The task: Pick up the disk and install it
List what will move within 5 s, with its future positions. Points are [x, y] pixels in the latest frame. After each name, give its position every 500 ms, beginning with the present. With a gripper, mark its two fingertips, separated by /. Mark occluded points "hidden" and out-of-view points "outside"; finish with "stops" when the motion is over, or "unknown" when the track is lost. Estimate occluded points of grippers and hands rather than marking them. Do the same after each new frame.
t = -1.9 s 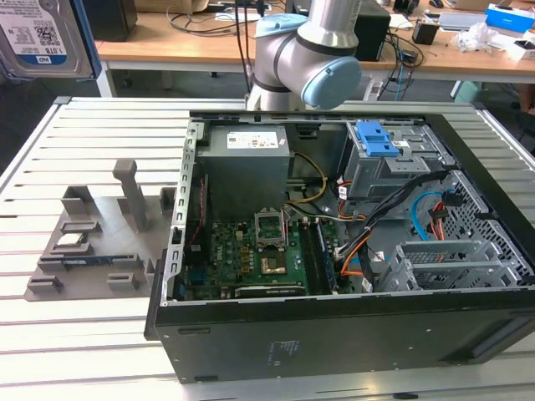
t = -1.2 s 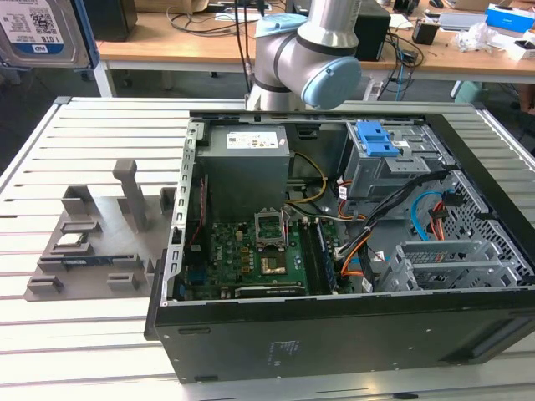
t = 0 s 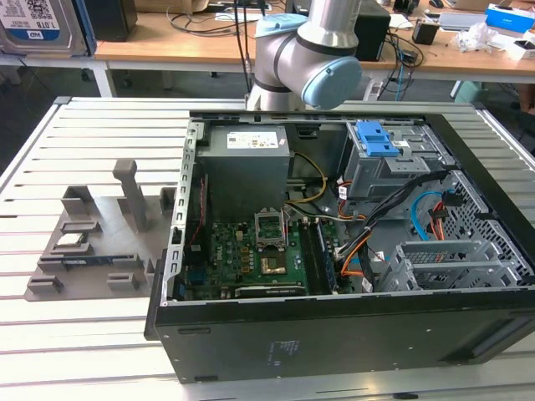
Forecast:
hard disk in blue caddy: [37, 19] [36, 16] [34, 14] [33, 12] [33, 12] [34, 12] [36, 12] [42, 12] [50, 12] [66, 12] [82, 12]

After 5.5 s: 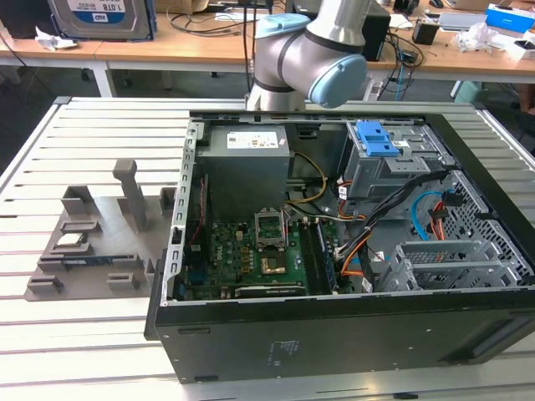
hard disk in blue caddy: [99, 13] [112, 13] [129, 13] [153, 13] [183, 13] [200, 13] [217, 13] [230, 13] [240, 14] [247, 14] [248, 15]

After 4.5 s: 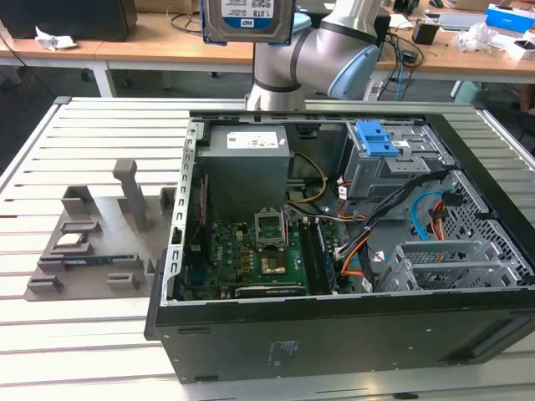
hard disk in blue caddy: [247, 14] [248, 15] [250, 16] [252, 17] [255, 18] [257, 20] [259, 21] [262, 22] [265, 22] [268, 23] [271, 24]

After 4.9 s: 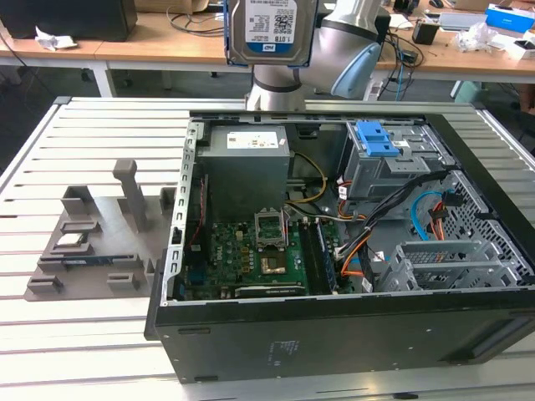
hard disk in blue caddy: [271, 23] [274, 24] [277, 25] [280, 26] [283, 27] [286, 27] [290, 28] [294, 30] [297, 32] [301, 34] [305, 36]
gripper: outside outside outside outside outside outside outside outside outside outside/[294, 2] outside/[299, 7]

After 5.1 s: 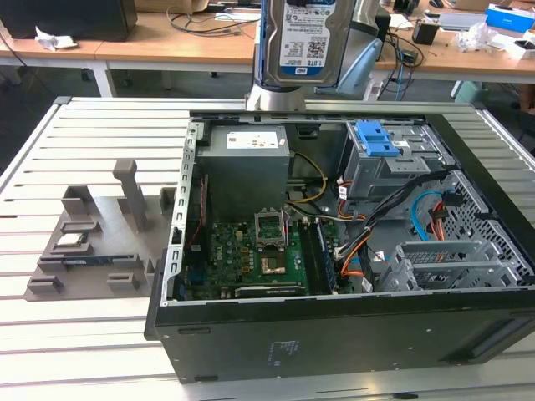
hard disk in blue caddy: [306, 37] [310, 39] [314, 42] [318, 44] [322, 46] [326, 49] [329, 52] [332, 55] [336, 59] [339, 63] [341, 67]
gripper: outside/[300, 8] [301, 5]/[304, 14] [304, 10]/[308, 18] [308, 15]/[312, 23] [312, 20]/[316, 28] [315, 24]/[319, 32] [319, 28]/[323, 37] [322, 32]/[326, 41] [325, 37]/[329, 46] [328, 41]/[332, 50] [330, 47]/[334, 56]

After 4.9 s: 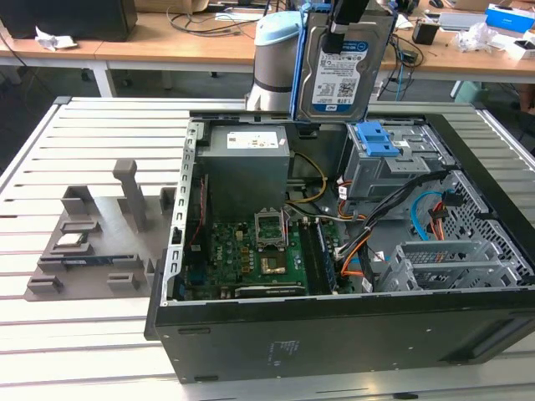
hard disk in blue caddy: [341, 66] [343, 70] [345, 75] [347, 79] [348, 84] [350, 87] [352, 90] [353, 93] [354, 97] [355, 100] [356, 102]
gripper: [329, 45]/[333, 55] [331, 50]/[335, 60] [332, 55]/[337, 65] [334, 59]/[338, 70] [335, 63]/[340, 74] [336, 68]/[341, 79] [337, 71]/[342, 82] [338, 74]/[344, 85] [340, 77]/[345, 89] [341, 81]/[346, 93] [342, 85]/[348, 97]

